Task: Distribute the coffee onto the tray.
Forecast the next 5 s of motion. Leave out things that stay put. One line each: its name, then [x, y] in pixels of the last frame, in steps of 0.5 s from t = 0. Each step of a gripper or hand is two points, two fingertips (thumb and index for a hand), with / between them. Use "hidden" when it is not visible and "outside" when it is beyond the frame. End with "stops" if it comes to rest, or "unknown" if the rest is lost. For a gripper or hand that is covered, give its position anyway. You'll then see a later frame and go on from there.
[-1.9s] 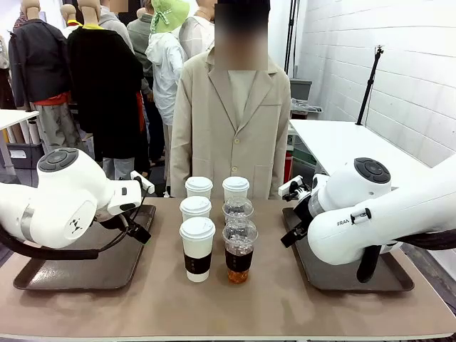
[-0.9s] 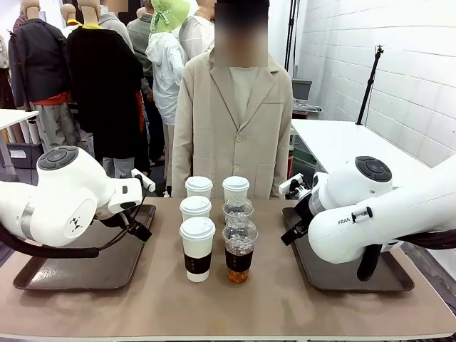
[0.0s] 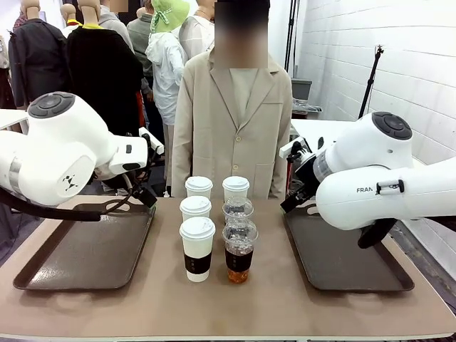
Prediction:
white paper cup with black sleeve: [197, 249] [197, 249] [197, 249] [197, 249] [197, 249] [197, 249] [197, 249] [197, 249] [187, 239] [164, 217] [153, 184]
human hand: outside outside outside outside outside [174, 187]/[165, 197] [198, 207]/[185, 223] [204, 214]/[198, 234] [197, 204]/[181, 220] [176, 186]/[154, 198] [164, 160]/[138, 167]
robot's left gripper: [152, 205]/[131, 187] [145, 193]/[124, 176] [133, 176]/[113, 161] [132, 167]/[113, 153] stops
robot's right gripper: [305, 194]/[284, 209] [306, 184]/[285, 198] [321, 167]/[301, 179] [330, 167]/[312, 177] [330, 166]/[312, 177] [330, 166]/[312, 177] [330, 166]/[312, 177] [330, 166]/[312, 177] [330, 166]/[312, 177] [325, 177]/[313, 189] [315, 187]/[309, 202]

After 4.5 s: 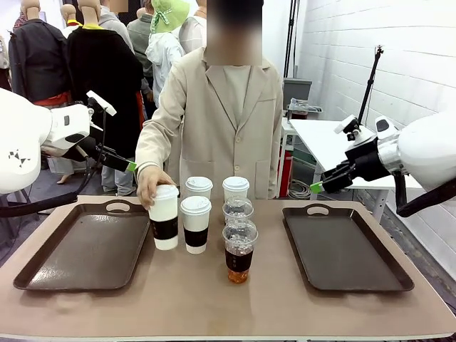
white paper cup with black sleeve: [164, 217] [153, 184] [124, 172] [81, 185] [67, 205] [61, 226] [57, 234] stops
human hand: [176, 186]/[154, 198] [164, 160]/[138, 167] [136, 151]/[111, 152] [94, 163]/[60, 167] [83, 183]/[44, 185] [79, 203]/[39, 201] [75, 215]/[28, 217] [111, 182]/[94, 180] [165, 188]/[156, 191] [187, 192]/[182, 197] [187, 197]/[182, 202]
robot's right gripper: [325, 177]/[313, 189] [315, 187]/[309, 202] [309, 203]/[303, 218] [307, 199]/[303, 213] [298, 197]/[296, 214] [290, 222]/[292, 241] [288, 227]/[291, 245] [287, 225]/[290, 243] [274, 229]/[277, 246] [262, 239]/[266, 256] [256, 242]/[260, 258]

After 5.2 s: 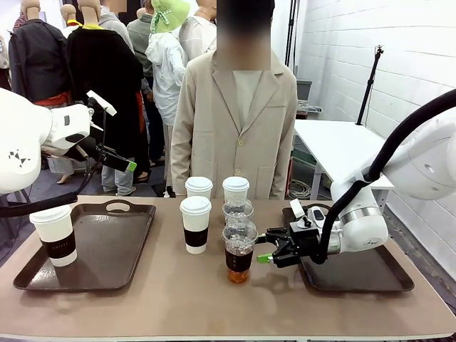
white paper cup with black sleeve: [199, 202] [199, 202] [199, 202] [199, 202] [199, 202] [199, 201] [198, 198] [199, 188] [190, 184] [157, 177] [108, 189]
clear plastic iced coffee cup: [239, 251] [239, 251] [239, 251] [239, 251] [239, 251] [237, 252] [245, 247] [278, 224] [300, 212] [307, 213] [310, 215]
human hand: [187, 199]/[181, 204] [174, 197]/[167, 202] [161, 194]/[154, 199] [173, 187]/[160, 198] [202, 178]/[180, 199] [207, 182]/[187, 196] [209, 181]/[190, 193] [209, 172]/[191, 182] [199, 169]/[182, 180] [168, 159]/[145, 167] [122, 170]/[92, 172]
robot's right gripper: [253, 241]/[258, 258] [250, 245]/[254, 263] [245, 246]/[249, 265] [241, 245]/[245, 265] [238, 244]/[243, 264] [235, 246]/[238, 260] [239, 245]/[244, 258] [275, 223]/[282, 233] [298, 208]/[303, 219] [304, 210]/[310, 222] [307, 212]/[312, 224]

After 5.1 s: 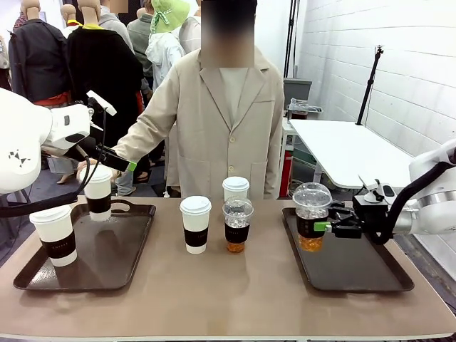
white paper cup with black sleeve: [98, 192] [73, 208] [70, 211] [67, 214] stops
clear plastic iced coffee cup: [311, 216] [331, 227] [332, 234] [332, 240] [332, 242] stops
human hand: [112, 173]/[81, 174] [88, 196]/[52, 184] [141, 187]/[119, 183] [195, 178]/[187, 182] [192, 187]/[184, 192] [189, 197]/[181, 202] [188, 200]/[180, 207] [187, 201]/[179, 207] [184, 199]/[175, 206] [182, 185]/[168, 199] [197, 201]/[180, 221]
robot's right gripper: [310, 214]/[316, 227] [328, 224]/[333, 238] [327, 235]/[332, 248] [329, 237]/[334, 250] [328, 241]/[333, 254] [328, 242]/[334, 255] [331, 241]/[339, 258] [346, 242]/[353, 259] [362, 240]/[369, 257] [360, 241]/[367, 258] [363, 224]/[369, 239]

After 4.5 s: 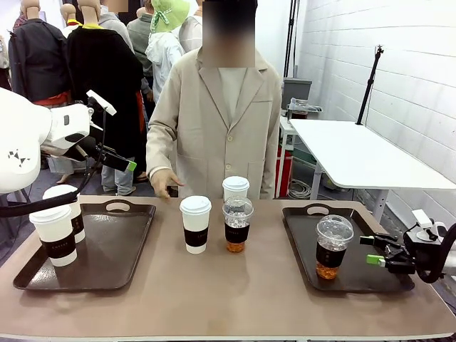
white paper cup with black sleeve: [195, 224] [195, 224] [195, 214] [167, 199] [131, 187] [117, 206] [102, 225] [96, 233] stops
human hand: [182, 185]/[168, 199] [197, 201]/[180, 221] [206, 202]/[188, 224] [179, 193]/[157, 206] [146, 187]/[117, 190] [135, 206]/[101, 204] [125, 226]/[85, 219] [154, 208]/[133, 206] [190, 192]/[183, 196] [192, 197]/[185, 201] [189, 198]/[182, 203]
robot's right gripper: [360, 241]/[367, 258] [363, 224]/[369, 239] [356, 197]/[360, 211] [355, 186]/[360, 196] [346, 179]/[347, 188] [339, 186]/[338, 195] [333, 185]/[332, 194] [335, 184]/[333, 193] [330, 183]/[328, 192] [311, 175]/[310, 186] [299, 174]/[299, 186]

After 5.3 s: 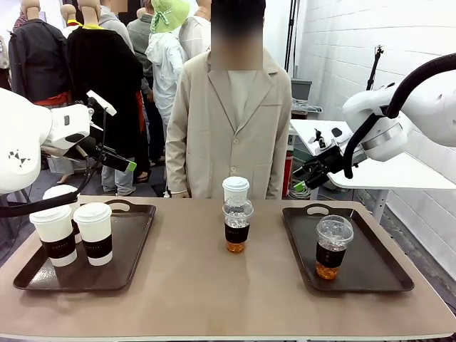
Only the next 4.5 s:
white paper cup with black sleeve: [235, 202] [235, 202] [235, 202] [235, 201] [237, 196] [239, 192] [210, 179] [175, 170] [145, 188] [116, 206]
human hand: [188, 199]/[181, 204] [182, 196]/[174, 201] [186, 188]/[179, 196] [224, 179]/[208, 193] [235, 179]/[222, 190] [246, 179]/[235, 187] [220, 167]/[206, 173] [186, 160]/[167, 164] [160, 181]/[135, 180] [133, 203]/[104, 196]
robot's right gripper: [295, 178]/[295, 190] [294, 185]/[296, 197] [294, 184]/[296, 196] [286, 190]/[290, 203] [273, 192]/[278, 206] [273, 194]/[279, 208] [283, 196]/[288, 209] [283, 196]/[288, 210] [282, 196]/[287, 210] [268, 196]/[274, 210]

